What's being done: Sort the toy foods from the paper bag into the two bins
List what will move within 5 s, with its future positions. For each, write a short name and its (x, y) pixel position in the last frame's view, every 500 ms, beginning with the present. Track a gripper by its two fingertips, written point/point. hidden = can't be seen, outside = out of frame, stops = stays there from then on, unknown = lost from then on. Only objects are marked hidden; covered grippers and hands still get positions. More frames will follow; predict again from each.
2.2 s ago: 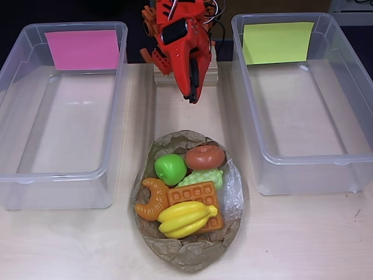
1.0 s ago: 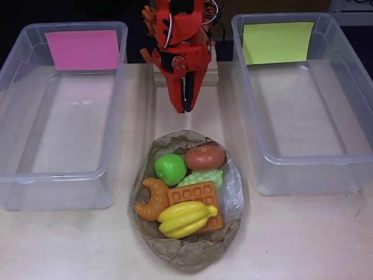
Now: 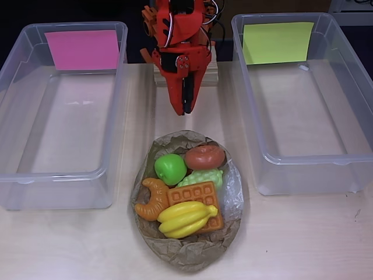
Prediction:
yellow banana bunch: (185, 219) (185, 219) (185, 219) (185, 219) (185, 220) (184, 221) (179, 196) (170, 155) (161, 113) (97, 82) (61, 94)
gripper: (187, 114)/(186, 114) (187, 99)/(183, 101) (192, 127)/(191, 133) (195, 177)/(201, 194) (184, 187)/(201, 226) (169, 193)/(179, 233) (173, 209)/(176, 227) (176, 196)/(178, 208) (168, 118)/(168, 126) (84, 70)/(76, 74) (63, 88)/(53, 92)

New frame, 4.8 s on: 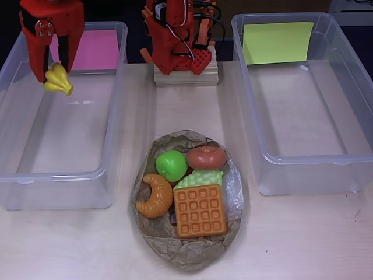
yellow banana bunch: (58, 79) (65, 117) (72, 121) stops
brown donut: (207, 158) (207, 158) (207, 158) (207, 158) (207, 158) (207, 158) (207, 158) (207, 158) (206, 160) (205, 155) (207, 143)
golden croissant: (156, 196) (156, 196) (156, 196) (156, 196) (156, 196) (156, 196) (156, 196) (156, 197) (154, 202) (156, 204) (155, 206)
gripper: (62, 74)/(51, 78) (71, 109)/(59, 115) (79, 115)/(62, 123) (71, 107)/(42, 121) (75, 69)/(50, 81) (151, 81)/(149, 100) (207, 117)/(209, 140) (206, 137)/(205, 164) (206, 148)/(207, 173) (205, 152)/(205, 160) (209, 143)/(210, 149)

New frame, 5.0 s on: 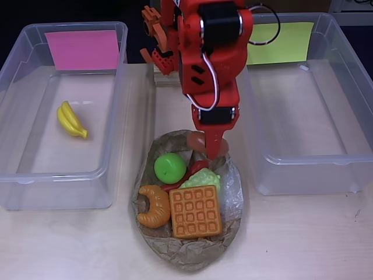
brown donut: (207, 143) (254, 110) (300, 77) (294, 96) (292, 105) (290, 106) (287, 105) stops
gripper: (209, 143)/(210, 149) (239, 78)/(239, 83) (306, 68)/(304, 72) (293, 97)/(290, 100) (291, 108)/(274, 121) (295, 84)/(280, 98) (294, 75)/(289, 99) (199, 99)/(182, 125) (191, 141)/(177, 165) (182, 153)/(167, 175) (178, 160)/(169, 175)

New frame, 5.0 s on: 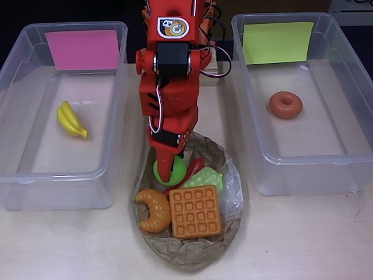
green apple: (170, 170) (178, 133) (117, 87) (59, 90) (47, 125) (55, 145) (52, 151) (44, 147) (34, 150) (27, 154) (25, 154)
gripper: (178, 160)/(169, 175) (193, 129)/(186, 145) (131, 73)/(112, 81) (61, 80)/(39, 86) (61, 126)/(43, 138) (70, 140)/(49, 158) (65, 123)/(39, 147) (79, 87)/(51, 107) (176, 144)/(179, 172) (190, 184)/(196, 211) (188, 186)/(194, 211)

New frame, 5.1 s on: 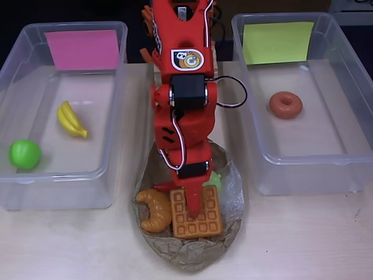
square waffle: (196, 212) (198, 219) (212, 192) (242, 107) (280, 106) (307, 113) (295, 136) (290, 141) stops
gripper: (188, 188)/(194, 212) (194, 198)/(195, 206) (202, 171)/(203, 176) (235, 88)/(235, 91) (295, 64)/(295, 67) (302, 98)/(302, 102) (293, 124)/(292, 130) (295, 116)/(292, 130) (315, 74)/(320, 91) (228, 90)/(234, 98) (172, 132)/(177, 139)

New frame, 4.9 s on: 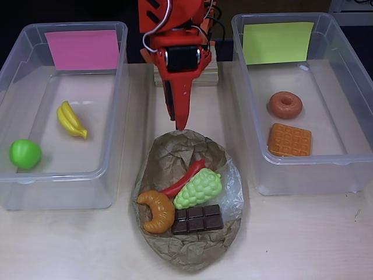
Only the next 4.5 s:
light green grape bunch: (198, 188) (198, 188) (199, 190) (202, 194) (202, 171) (200, 130) (124, 96) (78, 109) (72, 138) (77, 148)
gripper: (174, 120)/(177, 125) (176, 165)/(186, 184) (189, 172)/(201, 193) (195, 185)/(204, 203) (200, 177)/(207, 190) (205, 134)/(214, 145) (120, 76)/(116, 82) (67, 101)/(53, 109) (76, 134)/(64, 146) (81, 135)/(65, 151)

